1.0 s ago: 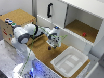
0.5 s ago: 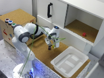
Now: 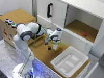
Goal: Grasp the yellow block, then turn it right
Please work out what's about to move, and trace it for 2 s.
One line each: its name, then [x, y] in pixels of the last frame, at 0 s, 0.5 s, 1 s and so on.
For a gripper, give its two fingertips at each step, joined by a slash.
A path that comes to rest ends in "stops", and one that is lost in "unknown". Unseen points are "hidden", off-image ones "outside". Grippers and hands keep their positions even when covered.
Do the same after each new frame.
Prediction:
gripper: [56, 48]/[57, 47] [57, 48]/[58, 47] [57, 48]/[59, 46] [58, 47]/[60, 43] [57, 45]/[55, 40]

